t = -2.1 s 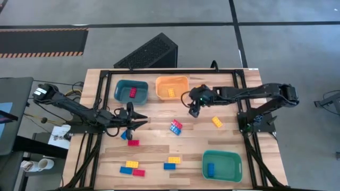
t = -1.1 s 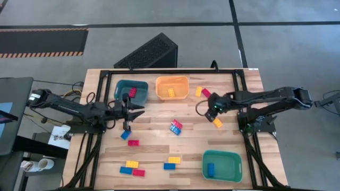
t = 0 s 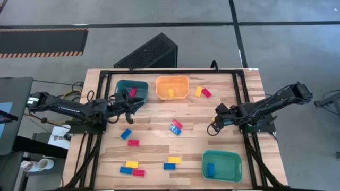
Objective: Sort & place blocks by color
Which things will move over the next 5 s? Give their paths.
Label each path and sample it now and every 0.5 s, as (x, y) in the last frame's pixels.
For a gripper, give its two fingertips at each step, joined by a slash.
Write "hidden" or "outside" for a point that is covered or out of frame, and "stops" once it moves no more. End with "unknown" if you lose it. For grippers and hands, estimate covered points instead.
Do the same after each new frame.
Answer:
yellow block: (217, 122) (217, 122) (217, 122) (216, 121) hidden hidden (197, 99) (188, 88) (183, 87) (183, 90) (183, 90)
robot's right gripper: (215, 121)/(221, 116) (215, 122)/(220, 117) (214, 119)/(217, 115) (214, 121)/(217, 118) (213, 124)/(221, 116) (212, 124)/(216, 120) (202, 115)/(204, 113) (185, 87)/(187, 85) (173, 81)/(176, 78) (178, 90)/(181, 85) (193, 103)/(194, 97)

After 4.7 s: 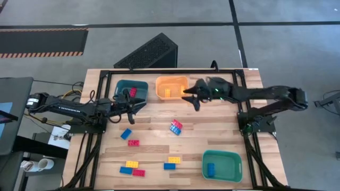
blue block: (126, 134) (126, 134) (126, 134) (126, 134) (126, 134) (126, 134) (126, 134) hidden hidden (152, 125) (178, 136)
robot's left gripper: (146, 100)/(146, 103) (146, 100)/(146, 103) (146, 100)/(146, 103) (146, 100)/(146, 103) (146, 104)/(147, 106) (137, 115)/(138, 117) (130, 122)/(134, 128) (124, 129)/(131, 135) (123, 131)/(128, 136) (140, 127)/(142, 129) (183, 133)/(183, 136)
robot's right gripper: (182, 98)/(183, 92) (198, 107)/(197, 100) (197, 110)/(196, 102) (197, 113)/(196, 105) stops

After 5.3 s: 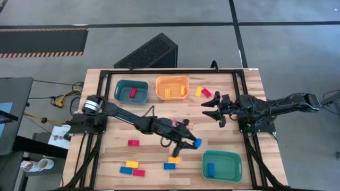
blue block: (197, 143) (207, 153) (209, 161) (213, 158) stops
robot's left gripper: (199, 142)/(198, 146) (209, 152)/(207, 156) (211, 157)/(209, 163) (206, 142)/(204, 149) (193, 133)/(191, 138) (183, 125)/(182, 129) (164, 113)/(164, 117) (156, 111)/(156, 116) (145, 103)/(146, 108) stops
robot's right gripper: (202, 112)/(201, 105) (206, 110)/(205, 103) (206, 110)/(205, 103) (205, 111)/(205, 103) (205, 111)/(205, 104) (204, 110)/(204, 103) (200, 109)/(200, 102) (199, 106)/(201, 100) (197, 96)/(201, 91) (205, 93)/(210, 89) (205, 97)/(211, 92)

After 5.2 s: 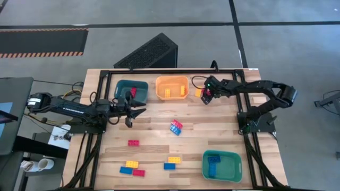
red block: (207, 93) (207, 94) (192, 95) (172, 95) (151, 88) (140, 87) (138, 94) stops
robot's left gripper: (146, 105)/(146, 109) (146, 105)/(146, 109) (146, 104)/(146, 109) (145, 100)/(146, 108) (144, 98)/(144, 107) (144, 98)/(144, 107) (145, 99)/(145, 108) (146, 103)/(145, 112) (149, 112)/(149, 122) (145, 138)/(144, 148) (133, 153)/(132, 164)
robot's right gripper: (205, 96)/(212, 91) (207, 97)/(210, 95) (193, 97)/(195, 95) (173, 101)/(174, 97) (149, 91)/(151, 87) (139, 93)/(141, 89) (141, 93)/(144, 87) (158, 103)/(161, 95) (181, 117)/(182, 109) (183, 122)/(184, 112) (183, 124)/(184, 114)

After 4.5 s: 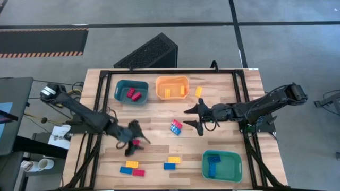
yellow block: (132, 164) (132, 164) (132, 164) (132, 164) (132, 164) (132, 164) (133, 164) (135, 158) (146, 128) (157, 105) (168, 86)
robot's left gripper: (145, 138)/(144, 148) (133, 153)/(132, 164) (133, 149)/(132, 159) (135, 151)/(134, 162) (136, 156)/(135, 167) (134, 156)/(134, 167) (135, 157)/(134, 168) (134, 156)/(134, 164) (146, 127)/(146, 131) (164, 92)/(165, 96) (170, 86)/(172, 90)

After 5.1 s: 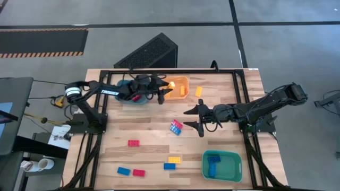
yellow block: (169, 85) (172, 87) (174, 88) stops
robot's left gripper: (171, 85)/(172, 89) (170, 83)/(172, 87) (170, 82)/(172, 88) (167, 101)/(166, 107) (158, 116)/(157, 123) (152, 114)/(152, 121) (153, 116)/(153, 123) (154, 114)/(154, 121) stops
robot's right gripper: (183, 123)/(184, 113) (183, 123)/(184, 113) (183, 123)/(184, 113) (183, 123)/(184, 114) (183, 124)/(184, 114) (176, 128)/(179, 119) (177, 124)/(181, 116) (175, 128)/(179, 120) (175, 138)/(177, 129) (176, 140)/(177, 131) (174, 142)/(176, 134)

